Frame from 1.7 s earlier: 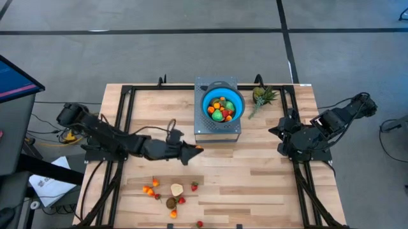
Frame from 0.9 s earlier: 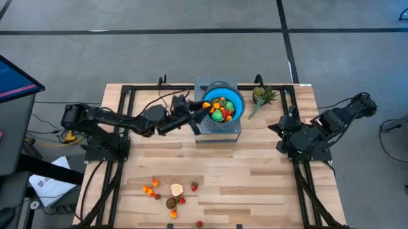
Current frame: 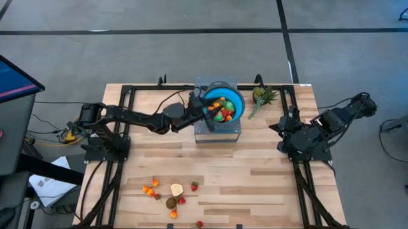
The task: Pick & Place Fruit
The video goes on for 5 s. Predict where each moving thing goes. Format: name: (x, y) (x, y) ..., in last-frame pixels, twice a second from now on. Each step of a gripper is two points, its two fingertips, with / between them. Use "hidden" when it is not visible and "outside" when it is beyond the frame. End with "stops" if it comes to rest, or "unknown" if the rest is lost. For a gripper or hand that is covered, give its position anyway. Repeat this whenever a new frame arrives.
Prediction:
small orange fruit: (216, 105) (211, 108) stops
robot's left gripper: (218, 98)/(223, 105) (217, 95)/(223, 103) (217, 95)/(222, 102) (218, 99)/(223, 106) (216, 124)/(218, 133) (204, 167)/(204, 173) (193, 188)/(192, 189) (192, 192)/(192, 192) (194, 192)/(194, 192) (196, 189)/(196, 189) (182, 188)/(182, 189)

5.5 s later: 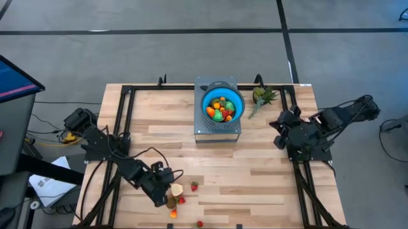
robot's left gripper: (170, 187)/(170, 187) (170, 187)/(170, 188) (171, 189)/(171, 190) (169, 189)/(170, 194) (171, 183)/(169, 200) (174, 178)/(174, 196) (175, 180)/(173, 197) (174, 179)/(172, 195) (176, 178)/(173, 195) (179, 181)/(173, 197) (181, 177)/(176, 193)

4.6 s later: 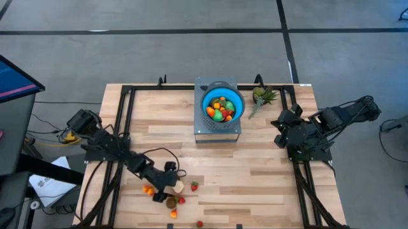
red apple piece: (177, 186) (177, 185) (178, 186) (177, 186) (177, 186) (177, 186) (177, 186) (177, 186) (181, 184) (199, 161) (207, 133)
robot's left gripper: (179, 180)/(174, 196) (180, 179)/(175, 194) (182, 181)/(176, 196) (181, 183)/(177, 194) (181, 183)/(177, 194) (181, 183)/(177, 194) (181, 183)/(177, 194) (181, 183)/(177, 194) (186, 179)/(182, 191) (204, 155)/(204, 169) (211, 128)/(214, 142)

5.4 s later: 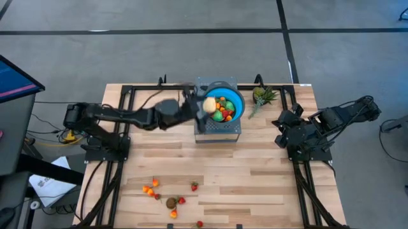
red apple piece: (209, 105) (221, 100) (224, 98) (231, 104) stops
robot's left gripper: (211, 97)/(217, 110) (225, 91)/(230, 104) (226, 91)/(231, 103) (224, 88)/(230, 101) (224, 89)/(230, 101) (224, 101)/(228, 111) (217, 130)/(220, 136) (209, 148)/(211, 151) (200, 163)/(200, 163) (200, 176)/(200, 176) (200, 176)/(200, 176)
robot's right gripper: (272, 122)/(272, 122) (272, 122)/(272, 122) (272, 122)/(272, 122) (272, 122)/(272, 122) (272, 122)/(272, 122) (272, 123)/(272, 123) (269, 134)/(269, 134) (266, 137)/(266, 137) (264, 138)/(264, 138) (261, 141)/(261, 141) (261, 142)/(261, 142)

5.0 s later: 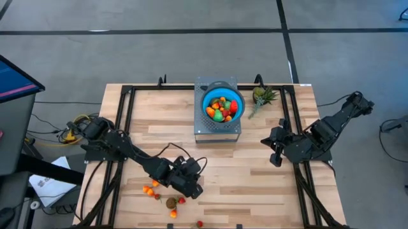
red strawberry: hidden hidden hidden hidden hidden hidden hidden hidden hidden (205, 173) (205, 141)
robot's left gripper: (200, 176)/(200, 176) (195, 171)/(198, 175) (190, 171)/(197, 178) (193, 177)/(198, 182) (197, 178)/(201, 184) (198, 182)/(201, 187) (199, 183)/(201, 185) (200, 184)/(200, 184) (201, 184)/(201, 184) (207, 176)/(207, 176) (208, 134)/(208, 134)

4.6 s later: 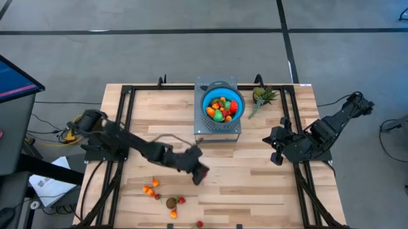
red strawberry: (205, 173) (205, 134) (207, 109) (212, 99) (214, 97) (216, 101) stops
robot's left gripper: (209, 169)/(209, 169) (207, 127)/(207, 127) (208, 102)/(208, 103) (217, 92)/(217, 92) (215, 89)/(215, 89) (213, 89)/(216, 92) (216, 95)/(218, 98) (220, 109)/(221, 113) (211, 133)/(211, 135) (206, 174)/(206, 174) (190, 186)/(190, 186)
robot's right gripper: (263, 140)/(263, 140) (263, 140)/(263, 140) (262, 137)/(262, 137) (261, 129)/(261, 129) (261, 128)/(261, 128) (261, 128)/(261, 128) (261, 128)/(261, 128) (261, 130)/(261, 130) (261, 133)/(261, 133) stops

